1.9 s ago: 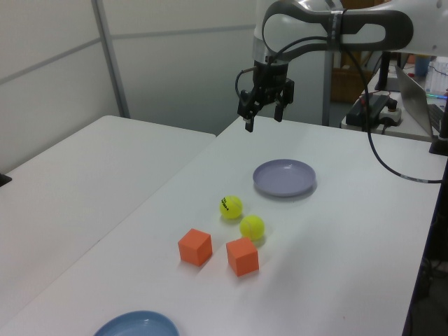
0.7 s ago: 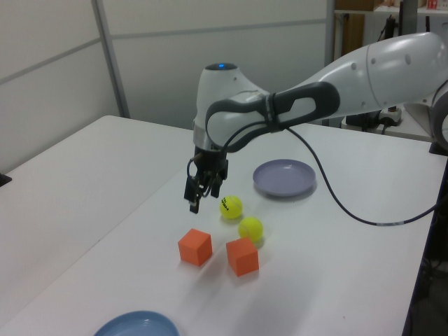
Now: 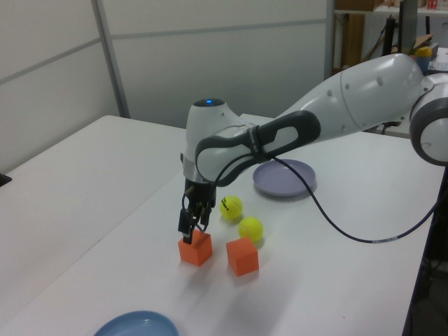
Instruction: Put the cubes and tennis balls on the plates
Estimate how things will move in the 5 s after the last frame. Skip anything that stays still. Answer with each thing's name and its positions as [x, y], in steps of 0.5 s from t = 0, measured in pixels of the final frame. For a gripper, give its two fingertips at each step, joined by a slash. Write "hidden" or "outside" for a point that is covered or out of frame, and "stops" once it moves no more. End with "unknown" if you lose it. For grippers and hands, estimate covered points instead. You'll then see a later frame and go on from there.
orange cube: [195, 247] [195, 247] [194, 248] [160, 262] [138, 315] [138, 334] stops
gripper: [204, 225]/[188, 242] [203, 234]/[187, 252] [201, 246]/[189, 258] [168, 256]/[155, 272] [145, 305]/[133, 330] [141, 335]/outside [137, 293]/[122, 331] [192, 225]/[193, 251] [236, 220]/[241, 243] [244, 224]/[250, 246] [242, 240]/[249, 263]

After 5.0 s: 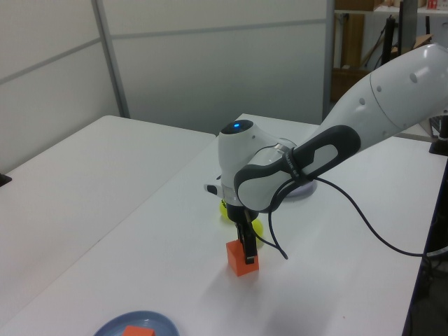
orange cube: [242, 256] [241, 260] [194, 246] [165, 285] [144, 324] [131, 320] [130, 327] stops
gripper: [242, 240]/[249, 263] [240, 252]/[245, 268] [198, 239]/[195, 255] [162, 268]/[148, 286] [153, 316]/outside [139, 311]/[123, 333] [143, 310]/outside [154, 280]/[128, 310] [212, 201]/[190, 222] [250, 197]/[231, 214] [261, 206]/[244, 224]

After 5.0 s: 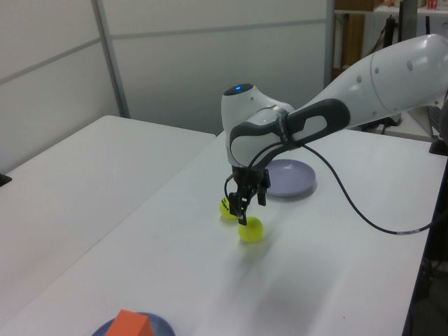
plain yellow tennis ball: [251, 230] [253, 227] [254, 222] [279, 176] [295, 169] [294, 177] [295, 181] stops
yellow tennis ball with black logo: [231, 207] [231, 207] [231, 207] [231, 207] [231, 207] [231, 207] [231, 207] [231, 207] [231, 207] [233, 206] [244, 190]
gripper: [261, 206]/[244, 224] [264, 217]/[247, 235] [259, 225]/[246, 237] [285, 169]/[272, 178] [303, 172]/[290, 179] [301, 167]/[283, 177] [258, 163]/[241, 173] [234, 186]/[216, 197] [240, 186]/[223, 198] [243, 202]/[227, 215] [243, 192]/[231, 201]

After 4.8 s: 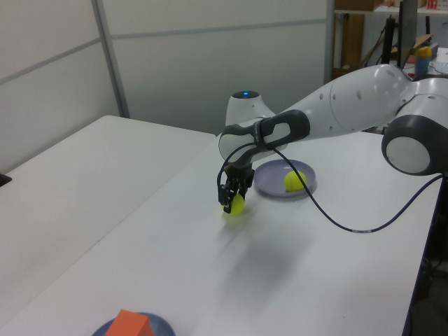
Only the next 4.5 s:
yellow tennis ball with black logo: [233, 204] [262, 165] [269, 169] [274, 173] stops
gripper: [240, 203]/[228, 213] [269, 164]/[255, 172] [284, 165]/[269, 174] [281, 146]/[262, 156] [266, 133]/[244, 144] [266, 134]/[244, 147] [268, 139]/[246, 152] stops

